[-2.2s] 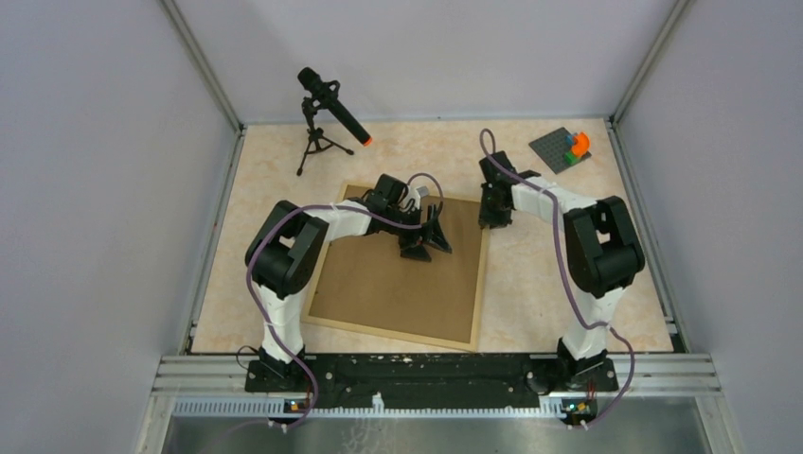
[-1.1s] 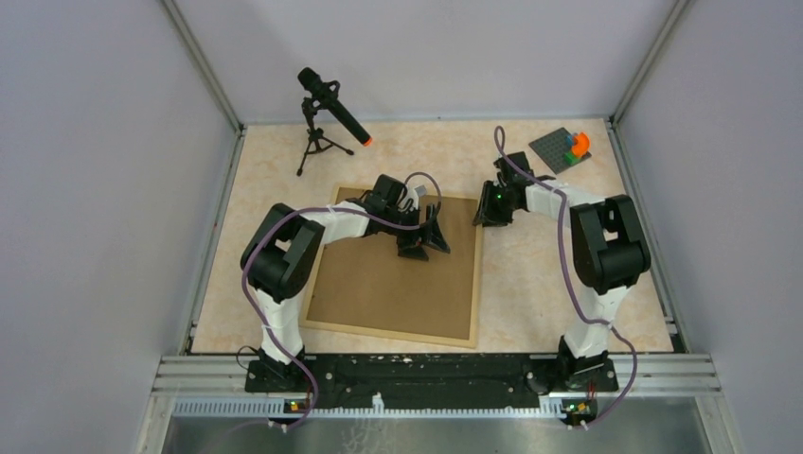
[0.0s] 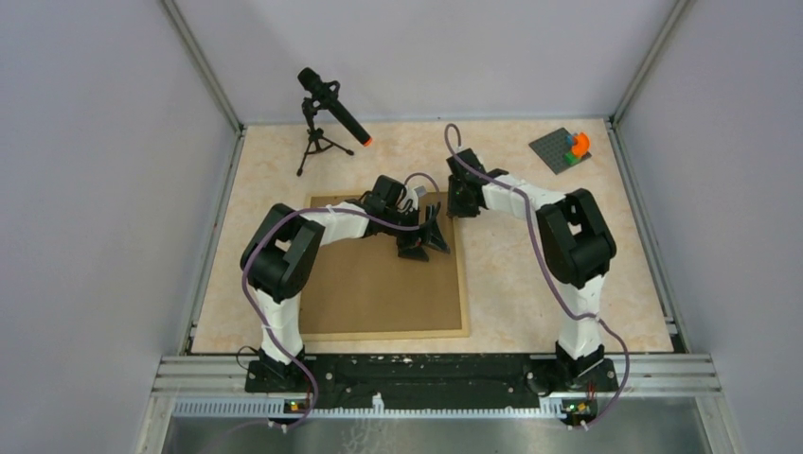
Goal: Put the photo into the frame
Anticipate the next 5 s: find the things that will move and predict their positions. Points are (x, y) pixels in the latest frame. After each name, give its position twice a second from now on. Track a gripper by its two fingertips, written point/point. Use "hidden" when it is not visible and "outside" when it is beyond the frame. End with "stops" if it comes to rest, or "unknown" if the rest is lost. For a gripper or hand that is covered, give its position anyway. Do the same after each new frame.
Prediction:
robot's left gripper: (430, 259)/(449, 251) (415, 250)/(435, 242) (389, 246)/(409, 240) (390, 269)/(409, 260) (390, 269)/(408, 260) (390, 269)/(408, 260) (390, 268)/(408, 260) (390, 268)/(408, 259) (389, 268)/(407, 260) (387, 253)/(406, 249) (407, 317)/(427, 319)
robot's right gripper: (452, 219)/(460, 220) (455, 227)/(468, 227) (453, 248)/(464, 247) (455, 219)/(462, 220) (456, 217)/(462, 217) (456, 214)/(463, 215) (459, 213)/(466, 214) (459, 208)/(465, 208) (455, 208)/(462, 205) (466, 229)/(484, 227) (458, 252)/(467, 253)

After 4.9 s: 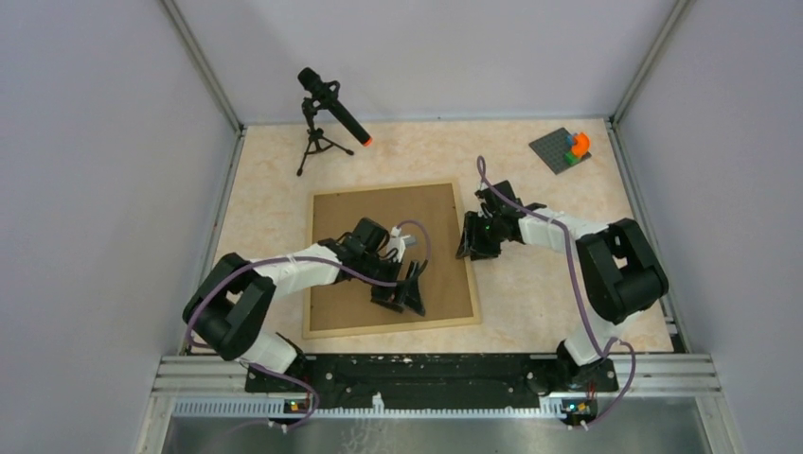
wooden picture frame: (389, 256) (396, 260) (403, 263) (399, 261) (403, 255) stops
robot's left gripper: (404, 309)/(424, 311) (469, 307)/(487, 305) (428, 235)/(447, 236) (395, 216)/(419, 219) (391, 226)/(415, 228) (408, 264)/(429, 260) (420, 274)/(437, 266) stops
robot's right gripper: (458, 255)/(470, 257) (450, 207)/(460, 207) (493, 225)/(518, 228) (493, 298)/(506, 308) (501, 259)/(502, 260) (490, 213)/(491, 213) (482, 211)/(493, 214) (489, 216)/(491, 217) (487, 219)/(489, 219) stops

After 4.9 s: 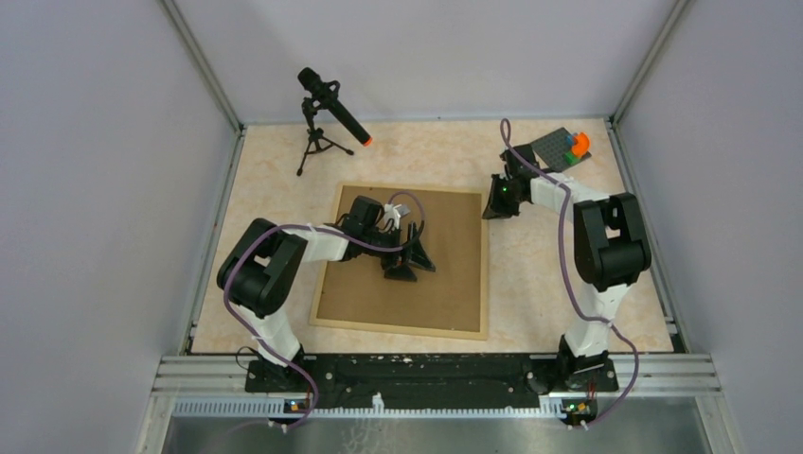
robot's left gripper: (417, 278)/(434, 268) (415, 279)/(432, 268) (415, 279)/(431, 268) (415, 279)/(431, 268) (413, 279)/(430, 267) (413, 279)/(430, 268) (404, 246)/(425, 243) (401, 250)/(422, 249) (412, 265)/(434, 275) (454, 299)/(463, 338) (467, 312)/(468, 346)
robot's right gripper: (484, 218)/(486, 218) (480, 217)/(482, 218) (480, 218)/(482, 218) (478, 219)/(482, 220) (463, 212)/(475, 213) (461, 214)/(474, 211) (452, 195)/(481, 191) (483, 258)/(517, 257) (473, 278)/(486, 278) (487, 275)/(488, 275) (502, 272)/(503, 272)

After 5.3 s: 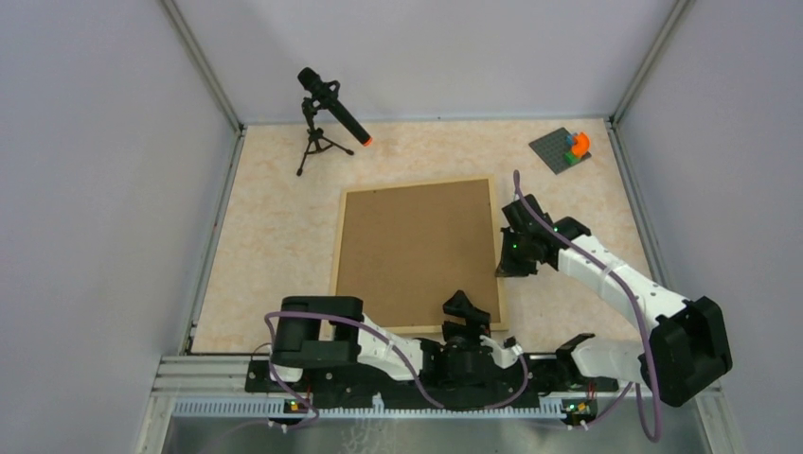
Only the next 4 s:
wooden picture frame: (418, 253) (422, 244) (421, 205) (454, 185) (434, 217) (406, 243) (402, 250) stops
robot's left gripper: (461, 292)/(464, 316) (469, 285)/(469, 288) (491, 221)/(493, 227) (428, 112)/(432, 113) (384, 172)/(386, 170) (337, 212)/(338, 209) (330, 234)/(334, 227) (295, 239)/(314, 217) (306, 106)/(341, 118)
robot's right gripper: (502, 272)/(503, 272) (496, 237)/(526, 240) (606, 129)/(659, 143) (583, 150)/(636, 161) (571, 163)/(622, 172) (536, 177)/(583, 181) (517, 188)/(561, 187) (522, 189)/(567, 187) (562, 167)/(614, 165)

